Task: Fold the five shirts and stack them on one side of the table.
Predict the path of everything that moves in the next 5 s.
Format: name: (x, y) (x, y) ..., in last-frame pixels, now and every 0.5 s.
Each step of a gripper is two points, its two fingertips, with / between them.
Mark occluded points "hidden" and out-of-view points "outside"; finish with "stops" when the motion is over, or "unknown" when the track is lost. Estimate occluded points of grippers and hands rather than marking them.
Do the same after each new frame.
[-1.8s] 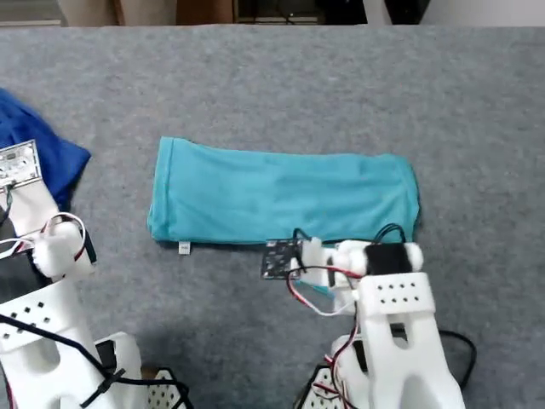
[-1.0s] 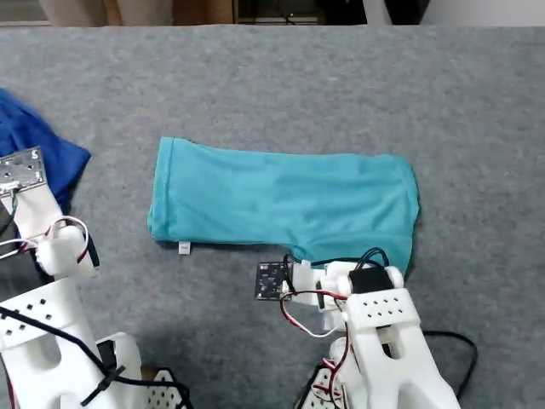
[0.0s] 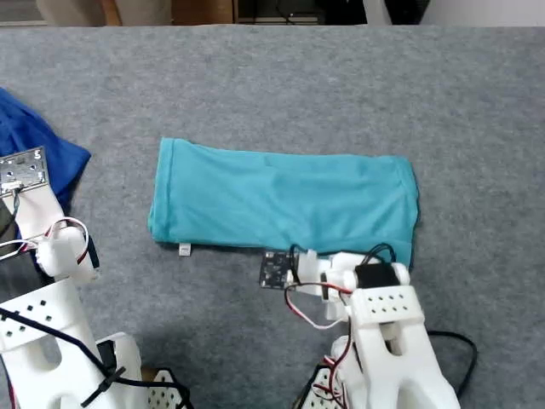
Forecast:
right gripper: (352, 294)/(352, 288) (356, 261)/(357, 254) (360, 228)/(362, 221) (365, 250)/(366, 233) (370, 272)/(369, 245) (375, 295)/(373, 257) (360, 303)/(359, 267) (351, 307)/(350, 280) (342, 308)/(342, 293) (346, 291)/(346, 285) (356, 248)/(356, 241)

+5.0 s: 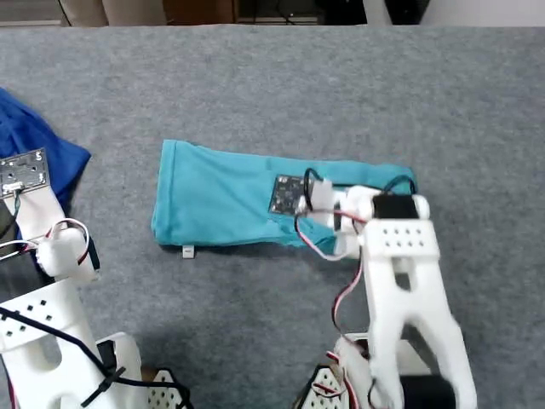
teal shirt: (290, 207) (284, 199) (285, 201) (285, 203) (285, 203) (285, 203) (285, 203) (285, 203) (285, 203) (285, 203) (279, 200)
left gripper: (88, 273)/(98, 268) (88, 273)/(98, 268) (88, 273)/(98, 268) (88, 273)/(98, 268) (88, 273)/(98, 268) (88, 273)/(98, 268) (89, 240)/(111, 233) (139, 199)/(175, 195) (145, 190)/(184, 187) (157, 195)/(195, 193) (166, 179)/(191, 177)
right gripper: (356, 248)/(356, 241) (352, 200)/(352, 193) (357, 199)/(357, 190) (362, 199)/(362, 186) (338, 236)/(337, 220) (325, 223)/(324, 208) (350, 195)/(352, 179) (398, 180)/(409, 170) (397, 176)/(408, 166) (397, 176)/(408, 166) (427, 170)/(439, 161)

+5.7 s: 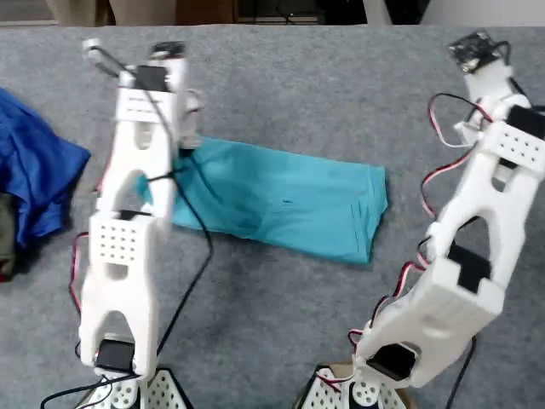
teal shirt: (271, 197) (299, 201) (312, 201) (318, 201) (324, 202) (330, 202) (330, 203) (330, 203) (331, 204) stops
left gripper: (179, 157)/(186, 156) (272, 173)/(279, 175) (303, 173)/(311, 174) (327, 184)/(335, 185) (351, 195)/(359, 197) (362, 200)/(373, 202) (326, 182)/(345, 183) (325, 192)/(342, 193) (342, 212)/(354, 214) (355, 227)/(365, 229) (365, 238)/(373, 240)
right gripper: (469, 160)/(482, 153) (512, 166)/(525, 165) (513, 163)/(526, 163) (519, 166)/(532, 167) (525, 169)/(538, 171) (531, 172)/(542, 174) stops

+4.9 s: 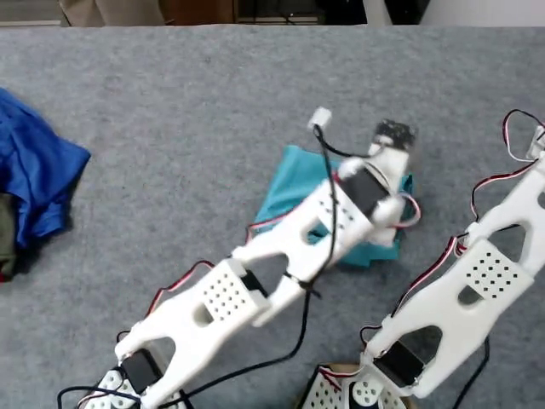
left gripper: (366, 239)/(374, 241) (361, 235)/(369, 237) (355, 232)/(364, 234) (349, 228)/(359, 230) (365, 251)/(373, 253) (374, 258)/(382, 260) (360, 242)/(369, 245) (334, 219)/(345, 221) (308, 195)/(321, 198) (293, 185)/(305, 188) (284, 183)/(296, 185)
right gripper: (532, 170)/(543, 172) (532, 170)/(543, 172) (532, 170)/(543, 172) (532, 170)/(543, 172) (532, 170)/(543, 172) (532, 170)/(543, 172) (512, 170)/(524, 170) (480, 168)/(491, 165) (447, 167)/(458, 161) (418, 184)/(429, 178) (398, 204)/(408, 197)

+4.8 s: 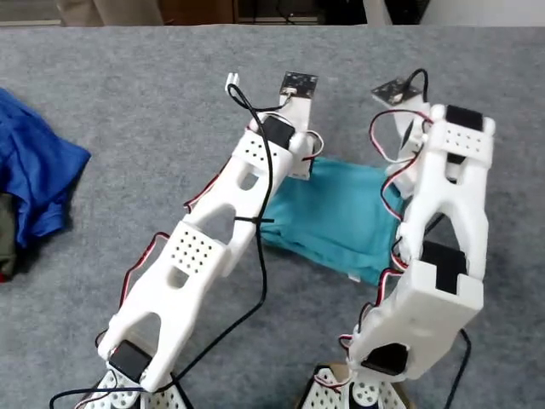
left gripper: (288, 185)/(300, 187) (278, 179)/(290, 181) (280, 177)/(292, 179) (280, 180)/(292, 183) (277, 188)/(288, 191) (274, 188)/(285, 192) (279, 182)/(291, 185) (277, 210)/(288, 215) (278, 211)/(289, 217) (279, 213)/(290, 218) (271, 177)/(283, 181)
right gripper: (403, 203)/(413, 196) (390, 205)/(400, 199) (390, 198)/(400, 191) (378, 217)/(388, 211) (368, 258)/(379, 251) (388, 243)/(398, 237) (400, 208)/(411, 202) (394, 208)/(404, 202) (394, 195)/(404, 189) (393, 182)/(404, 176) (394, 215)/(405, 211)

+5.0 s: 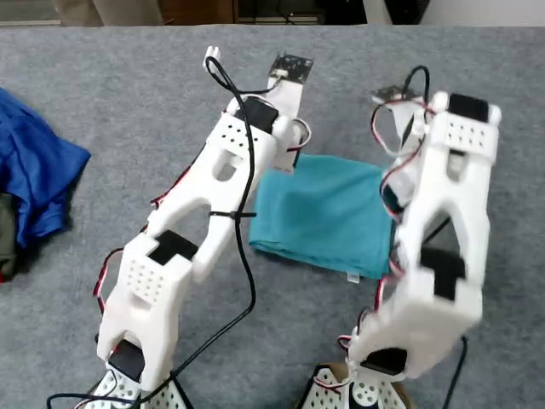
left gripper: (271, 177)/(283, 181) (267, 181)/(278, 185) (257, 177)/(271, 182) (255, 177)/(269, 182) (253, 175)/(268, 180) (249, 170)/(264, 175) (245, 165)/(260, 169) (248, 165)/(263, 169) stops
right gripper: (394, 215)/(405, 211) (376, 260)/(388, 258) (363, 266)/(375, 267) (362, 266)/(374, 267) (364, 264)/(376, 265) (366, 260)/(378, 261) (369, 256)/(381, 258) (362, 257)/(374, 259) (357, 256)/(369, 257) stops

